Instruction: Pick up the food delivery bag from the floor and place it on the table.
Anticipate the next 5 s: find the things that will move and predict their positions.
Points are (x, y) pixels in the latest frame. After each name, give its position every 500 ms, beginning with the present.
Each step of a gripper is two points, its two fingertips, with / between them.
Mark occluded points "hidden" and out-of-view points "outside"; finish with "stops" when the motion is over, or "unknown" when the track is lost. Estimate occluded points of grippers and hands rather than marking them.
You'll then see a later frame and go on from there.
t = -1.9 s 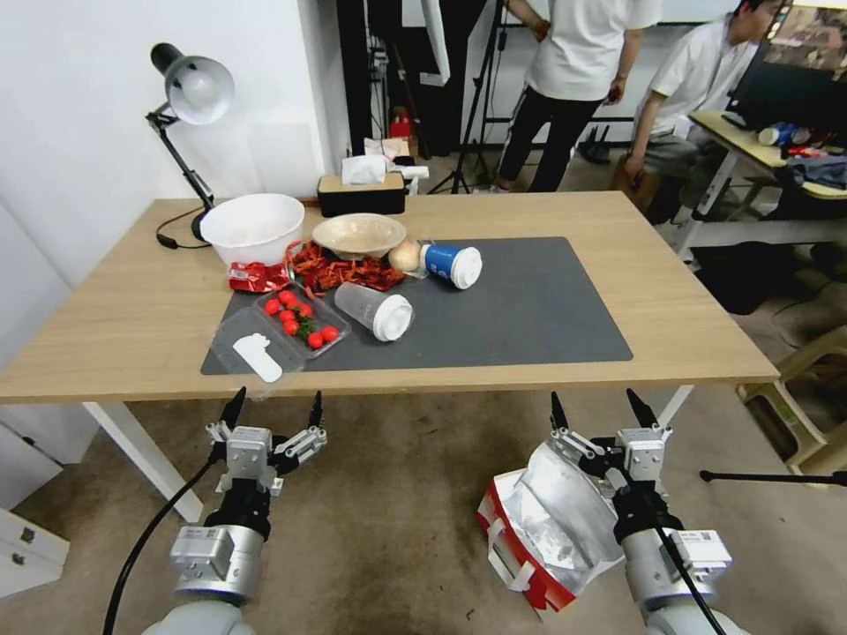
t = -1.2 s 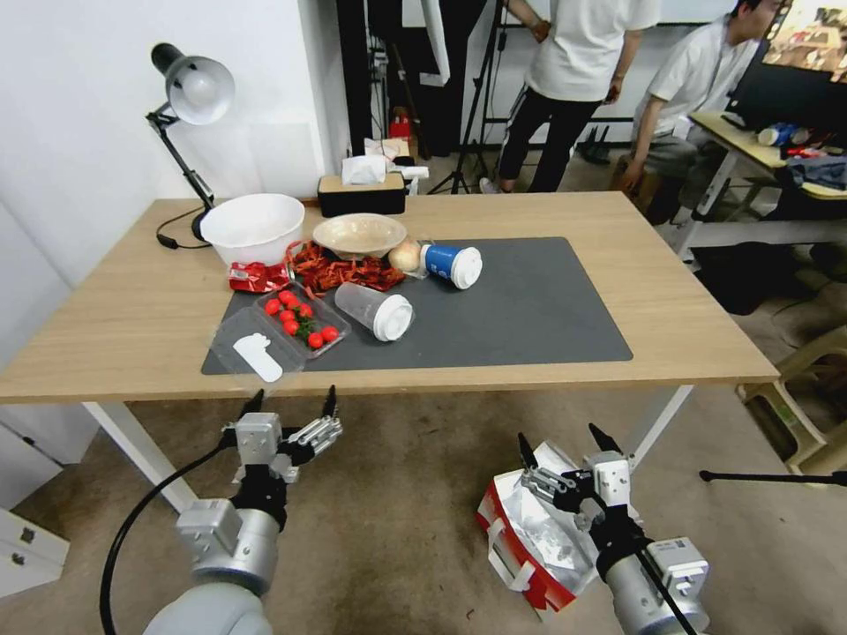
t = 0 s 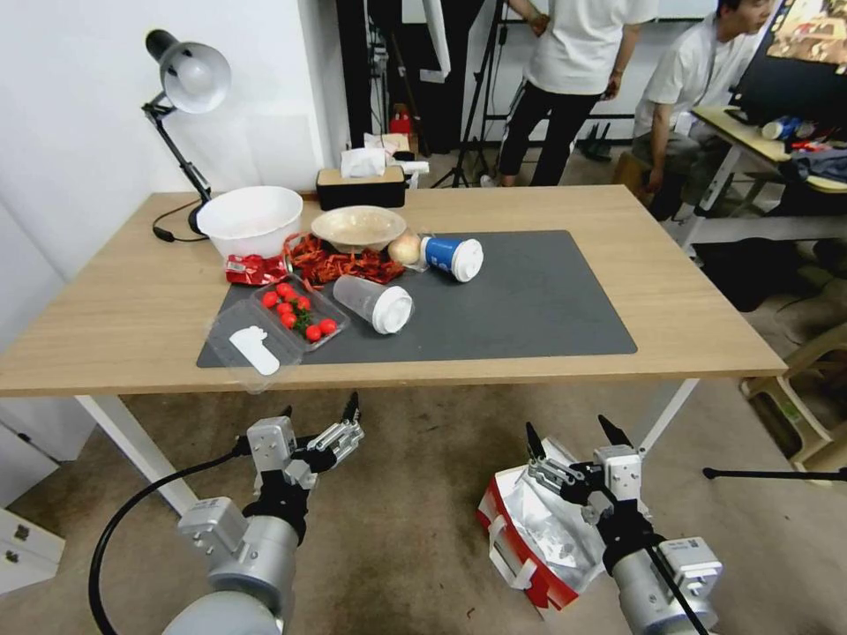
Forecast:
red and white delivery bag: (552, 525) (553, 523) (556, 519) (559, 516) (560, 513) (562, 511) (565, 508) (568, 505) (571, 502) (575, 498) (578, 494)
robot's left gripper: (294, 407)/(357, 393) (291, 408)/(354, 394) (289, 409)/(352, 396) (278, 410)/(343, 399) (278, 412)/(343, 402) (279, 414)/(344, 404) (279, 414)/(344, 405) (279, 416)/(344, 406) stops

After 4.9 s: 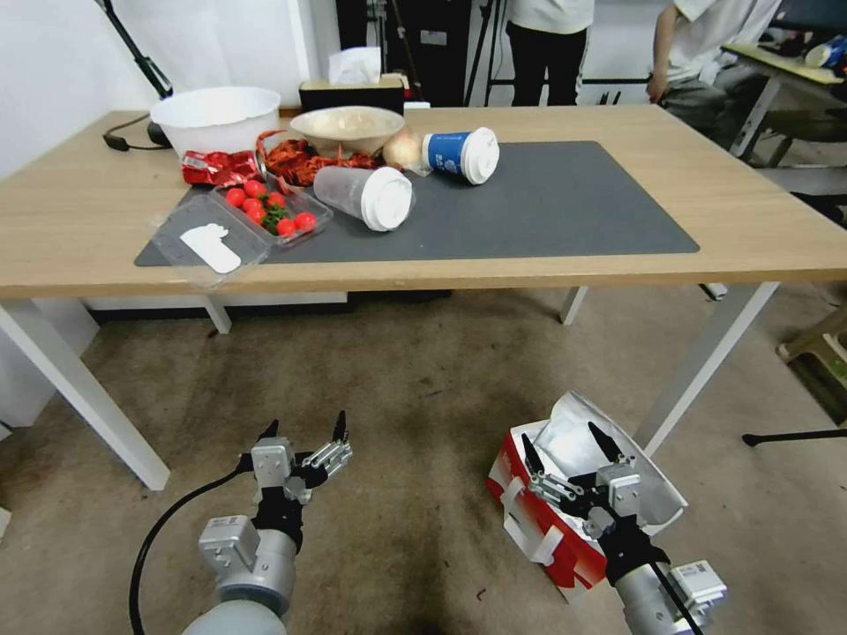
red and white delivery bag: (577, 495) (581, 492) (585, 487) (588, 483) (592, 479) (596, 475) (600, 470) stops
robot's right gripper: (589, 425)/(525, 437) (589, 425)/(525, 437) (589, 429)/(524, 442) (594, 429)/(529, 442) (595, 428)/(531, 440) (598, 430)/(534, 440) (597, 430)/(533, 441) (598, 430)/(533, 442) (636, 412)/(575, 431) (680, 388)/(632, 414) (704, 410)/(662, 439)

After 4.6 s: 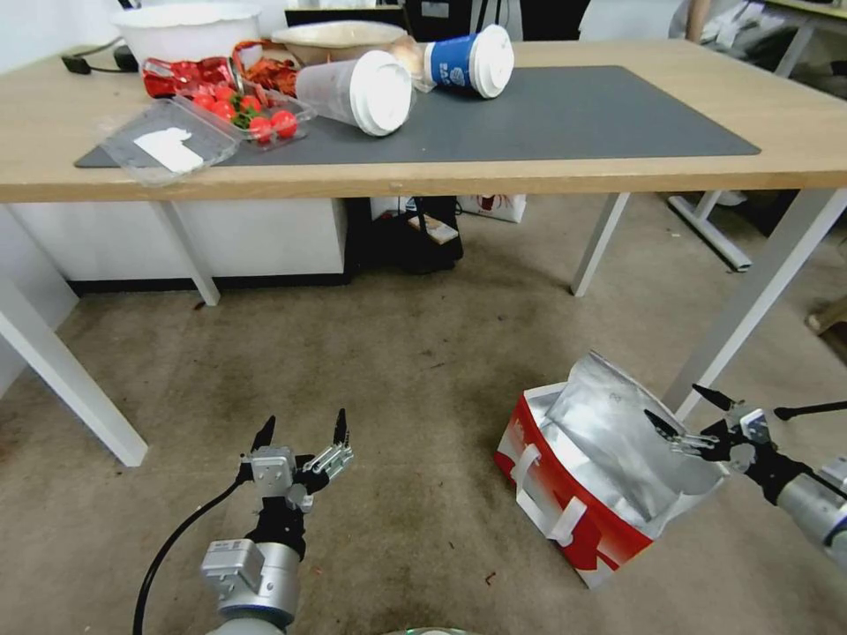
red and white delivery bag: (601, 468) (601, 469) (601, 469) (601, 470) (600, 470) (600, 470) (596, 474) (580, 494) (574, 514) (603, 527) (602, 530)
robot's left gripper: (278, 417)/(344, 410) (278, 421)/(344, 413) (278, 423)/(343, 414) (277, 424)/(342, 415) (276, 424)/(340, 415) (275, 423)/(339, 414) (272, 424)/(337, 414) (267, 421)/(332, 411) (263, 418)/(328, 407) stops
robot's right gripper: (692, 387)/(645, 411) (704, 414)/(664, 444) (692, 422)/(654, 452) (684, 417)/(646, 446) (672, 424)/(643, 445) (666, 437)/(658, 443) (659, 440)/(659, 440) (631, 422)/(631, 422) (596, 416)/(596, 416) (609, 418)/(609, 418) (608, 420)/(608, 421)

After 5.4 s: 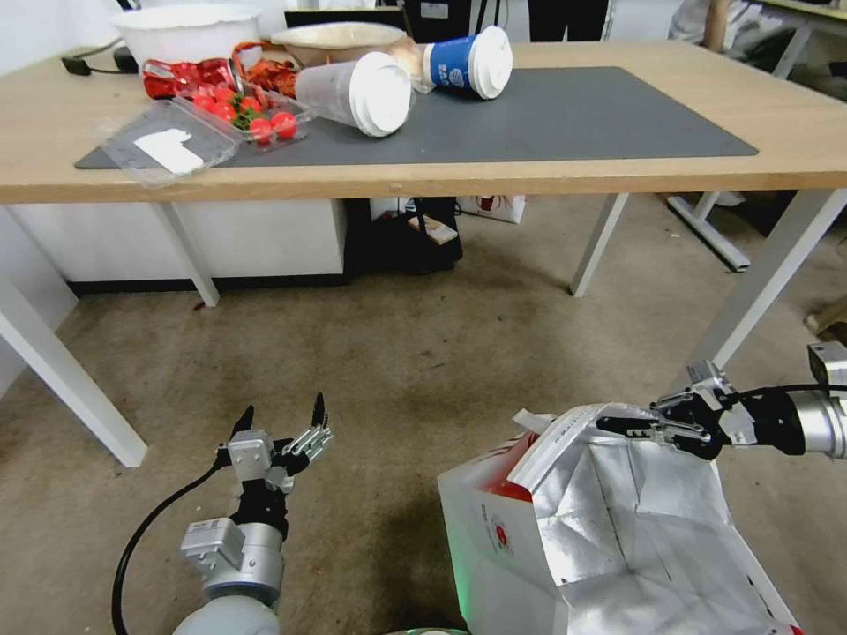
robot's right gripper: (602, 426)/(602, 426) (594, 438)/(594, 438) (591, 442)/(591, 442) (590, 434)/(590, 435) stops

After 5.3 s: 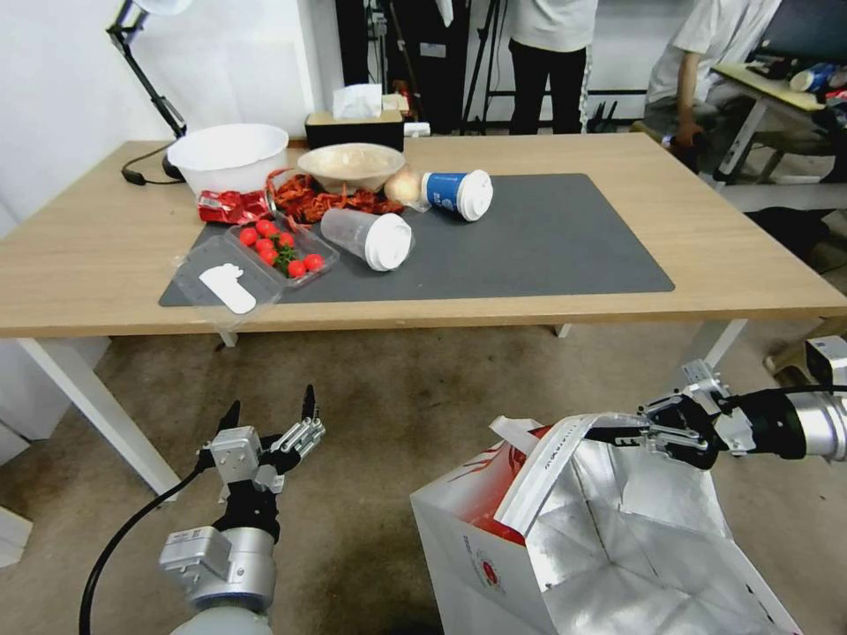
red and white delivery bag: (590, 537) (592, 537) (593, 537) (593, 538) (593, 538) (592, 538) (592, 539) (590, 534) (594, 520) (607, 505) (602, 453)
robot's left gripper: (242, 401)/(312, 386) (239, 401)/(309, 385) (238, 401)/(309, 384) (237, 400)/(307, 384) (236, 400)/(306, 383) (235, 401)/(305, 383) (230, 399)/(300, 380) (229, 399)/(299, 380) (220, 400)/(291, 379) (211, 399)/(283, 378) (207, 399)/(279, 378)
robot's right gripper: (587, 435)/(587, 435) (588, 435)/(588, 435) (589, 434)/(589, 434) (589, 435)/(589, 435) (589, 436)/(589, 436) (589, 436)/(589, 436) (589, 437)/(589, 437) (588, 437)/(588, 437) (595, 408)/(595, 408) (611, 376)/(611, 376) (626, 332)/(626, 333)

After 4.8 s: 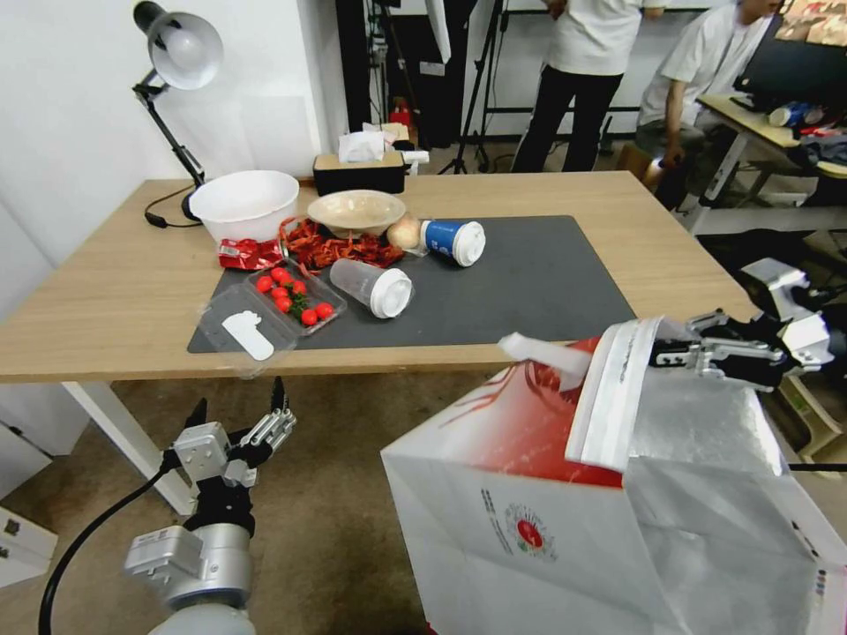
red and white delivery bag: (614, 496) (584, 389) (581, 271) (610, 192) (627, 193) (644, 194) stops
robot's left gripper: (208, 399)/(280, 377) (207, 400)/(279, 378) (205, 402)/(277, 380) (210, 400)/(282, 381) (222, 398)/(292, 382) stops
robot's right gripper: (618, 356)/(619, 356) (636, 274)/(637, 274) (657, 151)/(657, 151) (718, 133)/(718, 133) (758, 161)/(758, 160) (768, 181)/(768, 181) (754, 192)/(754, 192) (761, 200)/(752, 176) (777, 201)/(736, 167) (781, 190)/(730, 165) (795, 169)/(734, 154)

